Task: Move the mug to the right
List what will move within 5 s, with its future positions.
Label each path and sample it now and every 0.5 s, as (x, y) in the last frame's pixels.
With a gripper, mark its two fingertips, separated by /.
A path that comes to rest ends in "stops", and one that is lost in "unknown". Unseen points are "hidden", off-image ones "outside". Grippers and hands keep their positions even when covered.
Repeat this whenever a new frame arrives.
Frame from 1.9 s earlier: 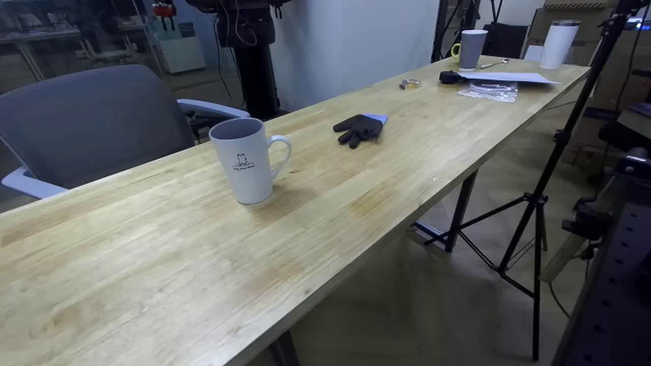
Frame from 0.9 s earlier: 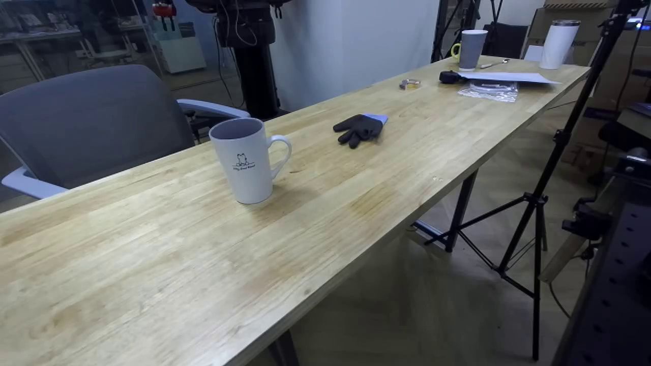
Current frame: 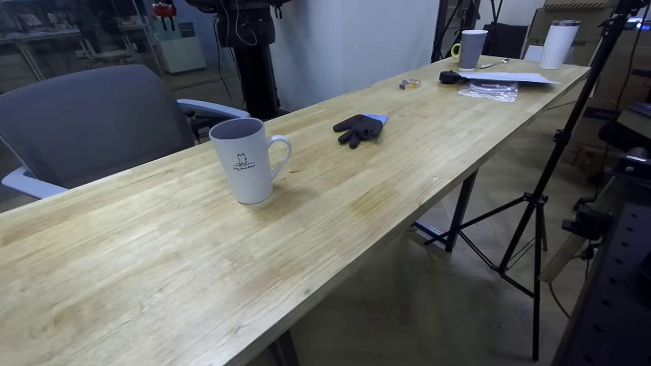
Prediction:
gripper: outside outside outside outside outside (166, 18)/(81, 29) (167, 20)/(83, 32) (185, 32)/(107, 46) (227, 59)/(163, 76) (232, 80)/(173, 97) (233, 99)/(177, 117)

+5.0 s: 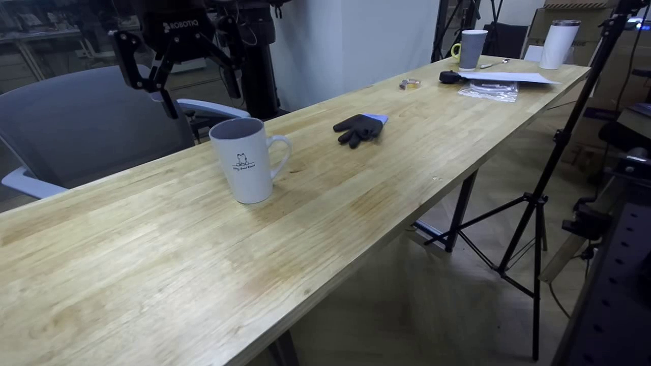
white mug with cartoon print: (247, 160) (247, 160) (247, 160) (247, 160) (247, 160) (248, 160) (253, 162) (255, 161) (241, 145) (234, 136) (257, 123)
gripper: (233, 99)/(177, 117) (236, 115)/(181, 136) (229, 128)/(173, 151) (233, 136)/(178, 159) (246, 144)/(194, 168) (244, 154)/(212, 169) (235, 160)/(229, 163) (235, 159)/(229, 161) (219, 142)/(213, 145) (211, 132)/(205, 135) (235, 119)/(230, 121)

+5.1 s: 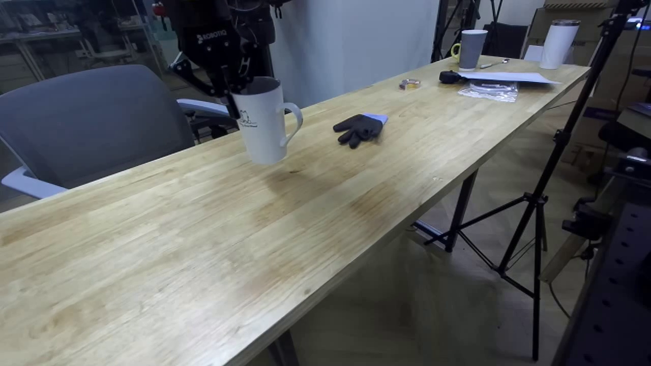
white mug with cartoon print: (263, 120) (291, 109) (315, 101) (336, 100) (343, 107) (351, 114) (373, 115) (387, 122) (389, 129) stops
gripper: (243, 115)/(238, 117) (270, 102)/(265, 104) (296, 94)/(292, 96) (320, 93)/(315, 94) (324, 100)/(320, 102) (330, 108)/(326, 109) (358, 104)/(354, 106) (372, 116)/(368, 117) (373, 121)/(369, 123) (376, 117)/(353, 125) (355, 90)/(315, 104)

